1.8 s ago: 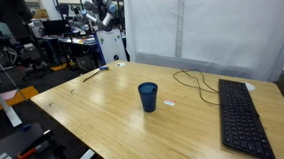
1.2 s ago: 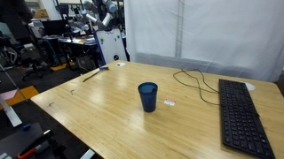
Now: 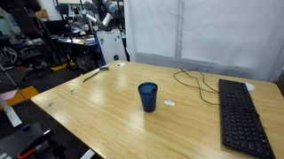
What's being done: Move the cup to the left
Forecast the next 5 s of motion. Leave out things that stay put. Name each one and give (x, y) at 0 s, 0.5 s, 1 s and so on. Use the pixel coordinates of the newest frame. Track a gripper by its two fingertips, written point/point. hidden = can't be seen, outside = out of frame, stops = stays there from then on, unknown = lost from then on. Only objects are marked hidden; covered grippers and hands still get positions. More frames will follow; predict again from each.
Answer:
black robot gripper: (52, 51)/(52, 46) (75, 53)/(71, 48) (82, 52)/(78, 47) (91, 51)/(86, 45) (105, 49)/(100, 44) (119, 48)/(112, 43) (119, 50)/(112, 45) (126, 55)/(118, 49) (139, 63)/(129, 56) (149, 74)/(138, 65) (155, 83)/(145, 73)

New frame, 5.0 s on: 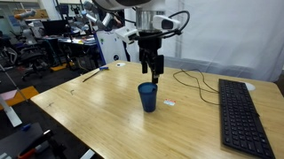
blue plastic cup: (148, 97) (148, 97) (148, 97) (148, 97) (148, 97) (141, 93) (130, 86) (119, 79) (111, 77) (105, 78) (102, 81)
black robot gripper: (155, 83)/(145, 73) (157, 90)/(147, 79) (157, 96)/(148, 84) (155, 99)/(147, 87) (152, 100)/(148, 94) (144, 94)/(143, 92) (134, 86)/(133, 83) (124, 77)/(123, 75) (117, 74)/(115, 73) (111, 74)/(109, 73) (108, 76)/(106, 75)

